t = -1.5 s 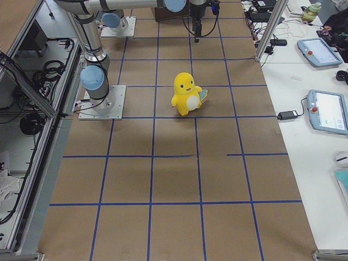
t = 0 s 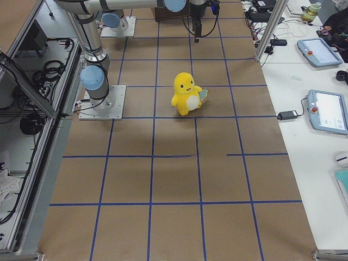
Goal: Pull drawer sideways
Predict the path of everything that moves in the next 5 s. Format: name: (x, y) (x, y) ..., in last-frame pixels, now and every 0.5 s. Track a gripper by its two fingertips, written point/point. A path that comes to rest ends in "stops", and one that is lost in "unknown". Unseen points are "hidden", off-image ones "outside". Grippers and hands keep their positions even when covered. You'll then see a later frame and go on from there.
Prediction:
robot's left gripper: outside outside outside outside outside outside/(186, 1) outside/(184, 6) outside/(185, 8) outside/(183, 10) outside/(182, 7) outside/(180, 5)

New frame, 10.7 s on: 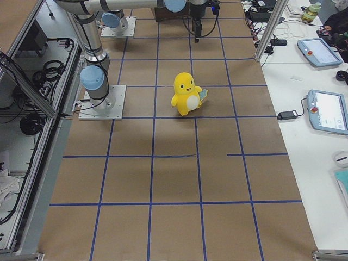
robot's left gripper: outside/(178, 0) outside/(178, 1) outside/(180, 2) (180, 1)/(181, 3) (181, 2)/(181, 5) (181, 4)/(182, 6) (182, 5)/(182, 7) (182, 6)/(182, 8) (182, 7)/(183, 9) (183, 4)/(184, 11) (187, 1)/(190, 13)

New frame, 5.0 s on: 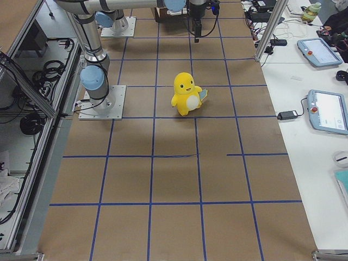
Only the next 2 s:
robot's left gripper: (187, 1)/(190, 13) outside/(194, 8) outside outside outside

